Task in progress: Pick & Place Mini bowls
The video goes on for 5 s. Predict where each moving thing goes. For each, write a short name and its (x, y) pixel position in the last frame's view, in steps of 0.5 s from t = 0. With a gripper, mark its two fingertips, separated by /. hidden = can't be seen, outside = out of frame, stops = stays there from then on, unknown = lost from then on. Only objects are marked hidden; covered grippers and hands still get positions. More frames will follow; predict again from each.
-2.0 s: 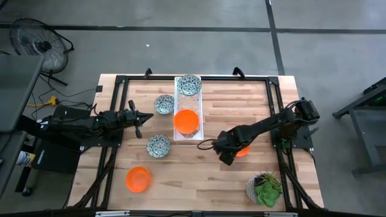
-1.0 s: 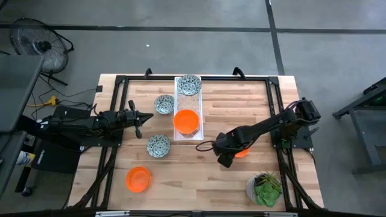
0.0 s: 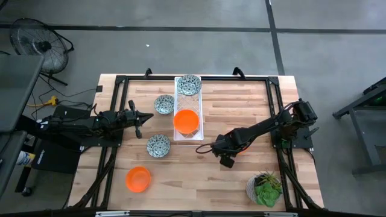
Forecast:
orange mini bowl: (238, 142) (238, 136) (238, 129) (229, 119) (214, 113) (197, 110) (184, 116) (184, 117) (184, 119) stops
robot's right gripper: (230, 151)/(230, 151) (235, 148)/(235, 148) (239, 141)/(239, 141) (232, 129)/(232, 129) (223, 124)/(223, 124) (206, 121)/(206, 121) (195, 125)/(195, 125) stops

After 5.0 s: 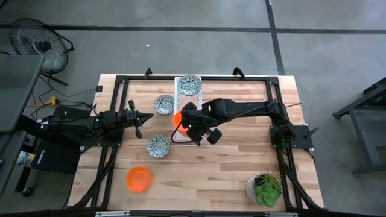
robot's right gripper: (196, 128)/(195, 127) (196, 127)/(193, 125) (198, 128)/(196, 125) (198, 124)/(198, 124) (203, 122)/(203, 122) (200, 121)/(200, 121) (194, 123)/(194, 123) (191, 125)/(191, 125) (192, 126)/(192, 126) (191, 127)/(191, 127) (201, 140)/(201, 140)

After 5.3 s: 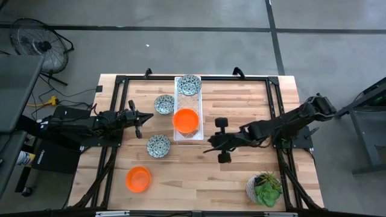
robot's left gripper: (154, 115)/(154, 115) (154, 115)/(154, 115) (154, 115)/(154, 115) (154, 115)/(154, 115) (152, 125)/(152, 125) (143, 148)/(143, 148) (136, 152)/(136, 152) (134, 163)/(134, 163) (134, 172)/(134, 172) (141, 172)/(141, 172) (142, 169)/(141, 171)
robot's right gripper: (208, 141)/(208, 141) (214, 135)/(214, 135) (217, 137)/(217, 137) stops

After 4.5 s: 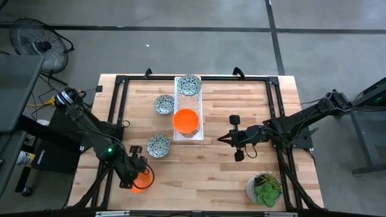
orange mini bowl: (140, 179) (140, 180) (138, 179) (139, 179) (139, 179) (138, 180) (149, 174) (169, 158) (177, 158) (178, 156) (175, 158)
robot's left gripper: (141, 172)/(141, 172) (142, 169)/(141, 171) (140, 164)/(138, 171) (140, 164)/(138, 171) (138, 170)/(138, 170) (139, 169)/(139, 169) (150, 164)/(150, 164) (171, 145)/(171, 145) (175, 146)/(175, 146) (180, 142)/(180, 142) (176, 144)/(176, 144)
robot's right gripper: (217, 140)/(217, 140) (217, 140)/(217, 140) (217, 141)/(217, 141) (217, 141)/(217, 141) (217, 141)/(217, 141) (217, 141)/(217, 141) (217, 143)/(217, 143) (216, 137)/(216, 137) (217, 152)/(215, 147) (211, 166)/(207, 161) (201, 173)/(196, 170)

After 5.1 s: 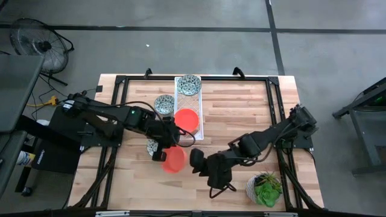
orange mini bowl: (174, 159) (166, 160) (160, 159) (162, 158) (167, 153) (174, 148) (179, 141) (179, 126) (181, 118) stops
robot's left gripper: (176, 145)/(176, 145) (169, 147)/(169, 147) (166, 147)/(166, 147) (168, 145)/(168, 145) (170, 141)/(170, 141) (179, 137)/(179, 137) (182, 123)/(182, 123) (183, 106)/(183, 106) (185, 104)/(185, 104) (187, 107)/(187, 107) (187, 107)/(187, 107)
robot's right gripper: (199, 174)/(193, 172) (190, 173)/(185, 172) (185, 170)/(180, 171) (182, 169)/(178, 169) (185, 167)/(181, 167) (191, 170)/(189, 167) (204, 163)/(204, 158) (219, 149)/(220, 144) (236, 132)/(236, 132) (238, 130)/(238, 130) (237, 129)/(237, 129)

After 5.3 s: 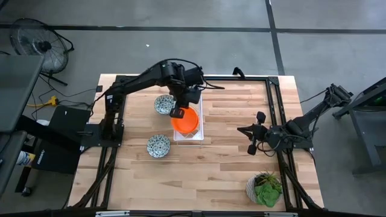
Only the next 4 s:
robot's left gripper: (188, 108)/(188, 108) (189, 111)/(189, 111) (190, 109)/(189, 111) (190, 103)/(187, 109) (188, 95)/(186, 101) (187, 96)/(187, 96) (188, 98)/(188, 98) (186, 107)/(186, 107) (182, 109)/(182, 109)

